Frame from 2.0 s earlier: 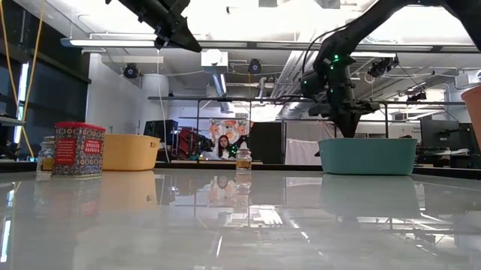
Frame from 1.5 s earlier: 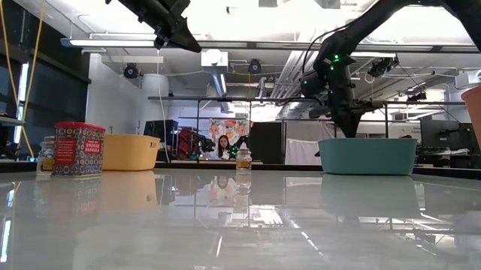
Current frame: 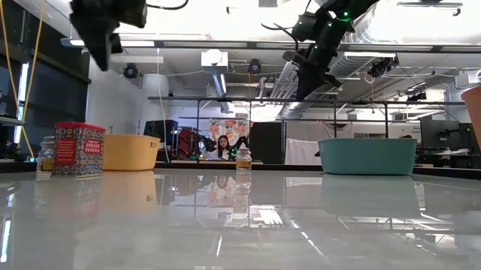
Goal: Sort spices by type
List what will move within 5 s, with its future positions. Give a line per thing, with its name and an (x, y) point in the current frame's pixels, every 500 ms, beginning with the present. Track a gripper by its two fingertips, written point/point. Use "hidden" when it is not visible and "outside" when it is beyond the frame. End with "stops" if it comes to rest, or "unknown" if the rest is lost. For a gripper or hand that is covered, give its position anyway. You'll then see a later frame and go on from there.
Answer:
red patterned paprika tin: (79, 149) (79, 149) (93, 150) (197, 153) (268, 154) (272, 154) (273, 155) (272, 155) (272, 155) (272, 155) (293, 129)
robot's left gripper: (104, 72)/(104, 72) (91, 105)/(91, 105) (81, 130)/(81, 130) (196, 142)/(196, 142) (271, 130)/(271, 130) (269, 134)/(269, 134) (266, 150)/(266, 150) (217, 145)/(217, 145) (199, 79)/(199, 79) (200, 70)/(200, 70) (201, 55)/(201, 55)
robot's right gripper: (298, 101)/(298, 101) (298, 101)/(298, 101) (294, 99)/(294, 99) (302, 64)/(302, 64) (303, 55)/(303, 55) (302, 54)/(302, 54) (300, 52)/(300, 52) (291, 52)/(293, 54) (255, 90)/(278, 106) (253, 134)/(289, 142) (256, 151)/(284, 155)

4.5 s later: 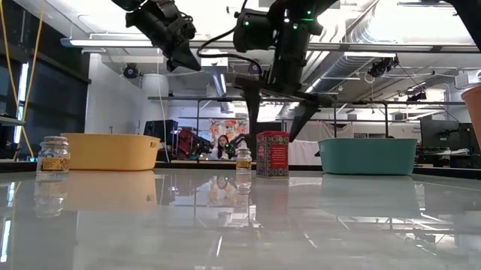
red patterned paprika tin: (272, 155) (294, 127) (316, 100) (343, 126) (349, 138) hidden hidden hidden hidden hidden hidden
robot's left gripper: (200, 70)/(200, 70) (201, 54)/(201, 54) stops
robot's right gripper: (253, 135)/(289, 142) (259, 151)/(284, 155) (302, 103)/(319, 105) (333, 124)/(349, 125) (338, 139)/(354, 140) (337, 139)/(357, 141) (337, 139)/(357, 141) (326, 125)/(335, 127) (330, 143)/(330, 143) (338, 143)/(338, 143) (333, 130)/(333, 130)

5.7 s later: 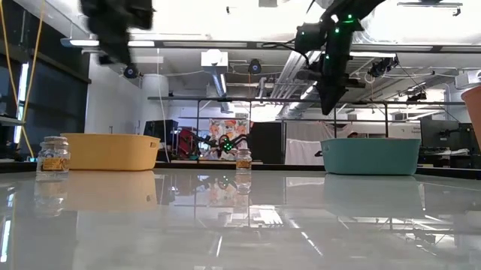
red patterned paprika tin: hidden hidden hidden hidden (134, 149) (252, 154) (283, 154) (283, 154) (283, 154) (283, 154) (288, 130)
robot's left gripper: (129, 65)/(129, 65) outside outside outside (162, 123)/(162, 123) (257, 136)/(257, 136) (279, 97)/(279, 97) (218, 67)/(218, 67) (198, 75)/(198, 75) stops
robot's right gripper: (325, 116)/(325, 116) (311, 113)/(311, 113) (310, 111)/(310, 111) (316, 99)/(316, 99) (336, 63)/(336, 63) (332, 53)/(332, 53) (307, 40)/(307, 40) (276, 54)/(282, 70) (287, 116)/(287, 124) (285, 137)/(286, 144) (282, 141)/(288, 145)

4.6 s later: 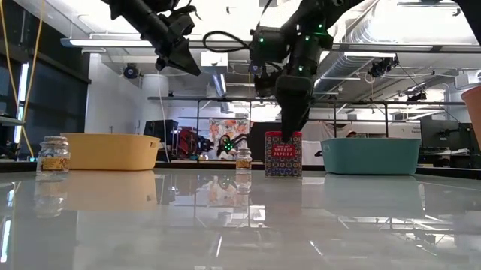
red patterned paprika tin: (283, 154) (290, 124) (325, 114) (334, 116) (334, 118) (334, 118) (334, 120) (334, 122) stops
robot's right gripper: (285, 142)/(287, 147) (283, 127)/(290, 133) (325, 104)/(340, 108) (324, 110)/(340, 114) (328, 109)/(344, 112) (323, 110)/(339, 115) (325, 115)/(341, 119) (322, 114)/(343, 119) (325, 115)/(343, 119) stops

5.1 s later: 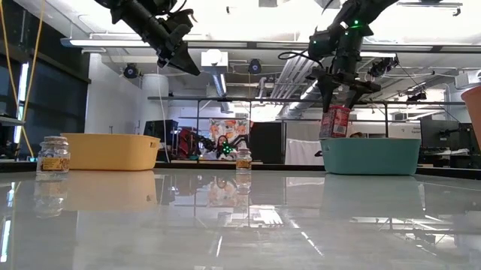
red patterned paprika tin: (334, 124) (342, 109) (349, 116) (349, 120) stops
robot's right gripper: (326, 113)/(343, 117) (342, 95)/(358, 96) (339, 109)/(355, 109) (341, 111)/(358, 111) (337, 112)/(355, 111) (338, 112)/(356, 112) stops

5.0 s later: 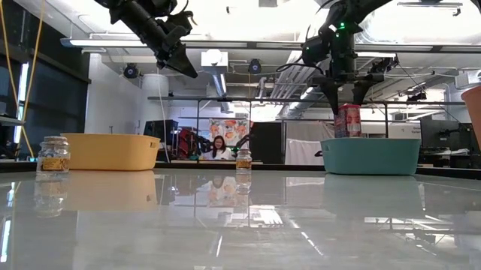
robot's left gripper: (196, 77)/(196, 77) (196, 77)/(196, 77) (196, 77)/(196, 77) (196, 78)/(196, 78) (195, 79)/(195, 79) (193, 73)/(193, 73) (195, 46)/(195, 46) (196, 49)/(196, 49) (199, 58)/(199, 58) (201, 62)/(201, 62) (201, 62)/(201, 62)
robot's right gripper: (336, 116)/(355, 115) (337, 116)/(358, 114) (337, 116)/(362, 114) (334, 114)/(359, 114) (335, 107)/(361, 108) (336, 99)/(359, 101) (309, 83)/(325, 90) (308, 111)/(309, 111) (321, 119)/(321, 119) (331, 119)/(331, 119) (334, 119)/(334, 119)

